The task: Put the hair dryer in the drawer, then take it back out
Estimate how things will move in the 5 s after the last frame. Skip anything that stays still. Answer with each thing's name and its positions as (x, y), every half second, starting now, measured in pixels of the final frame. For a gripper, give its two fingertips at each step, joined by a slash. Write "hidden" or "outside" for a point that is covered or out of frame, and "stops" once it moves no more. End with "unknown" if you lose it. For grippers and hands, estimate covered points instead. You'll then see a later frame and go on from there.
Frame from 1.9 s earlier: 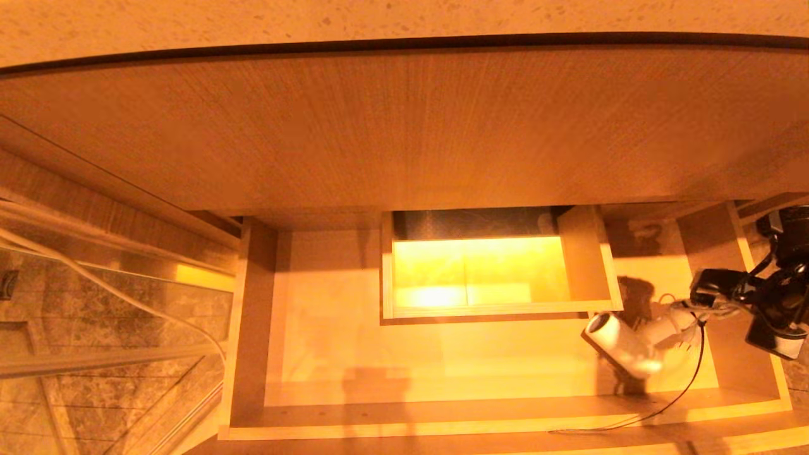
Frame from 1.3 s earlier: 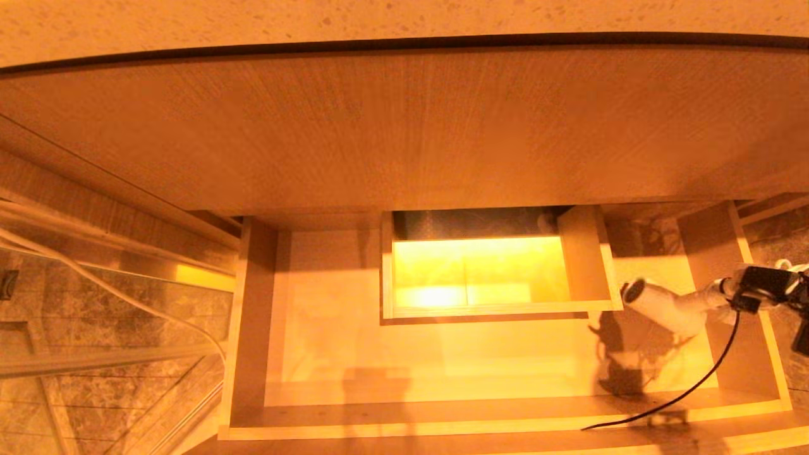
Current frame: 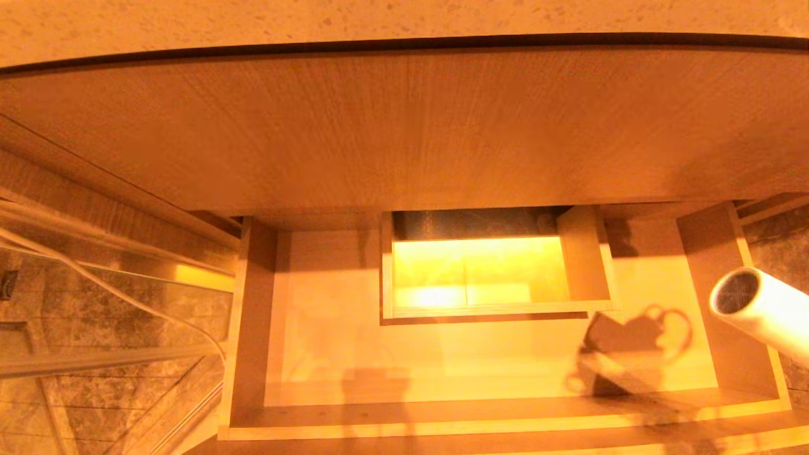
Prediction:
white hair dryer: (774, 315) (803, 209) hidden hidden hidden hidden hidden hidden hidden hidden hidden

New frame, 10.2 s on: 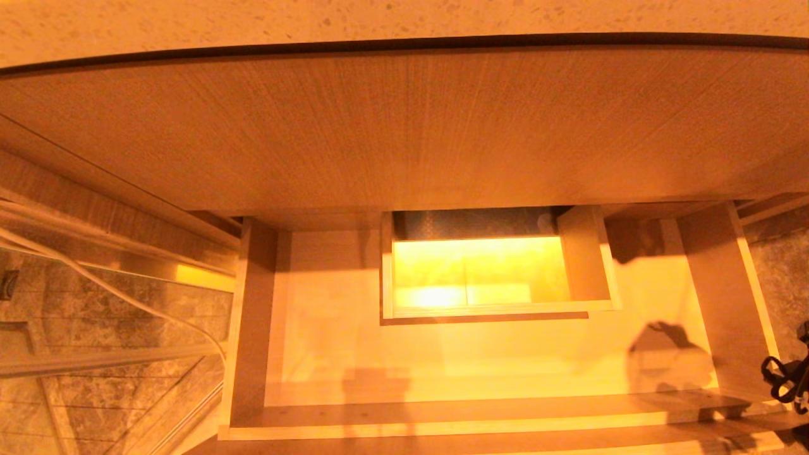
wooden drawer: (498, 339) (498, 339) (498, 336) (497, 326) (496, 307) (493, 279) (492, 261) (492, 261) (492, 262) (491, 255) (490, 242)
robot's right gripper: outside outside outside outside outside outside outside (808, 326)/outside (803, 312)/(805, 312) (792, 280)/(794, 279) (790, 228)/(792, 227)

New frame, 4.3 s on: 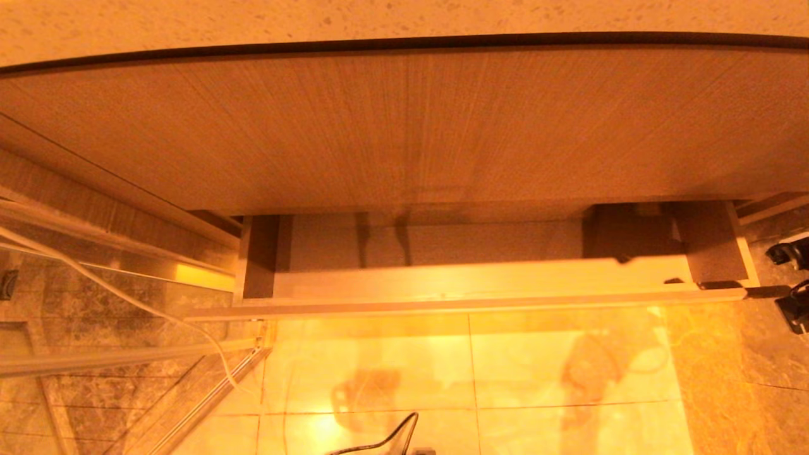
wooden drawer: (492, 260) (490, 248) (489, 236) (488, 226) stops
robot's right gripper: (798, 299)/(800, 298) (788, 245)/(790, 245) (791, 243)/(793, 243) (800, 270)/(803, 269) (766, 293)/(768, 292) (786, 441)/(788, 440) outside outside outside stops

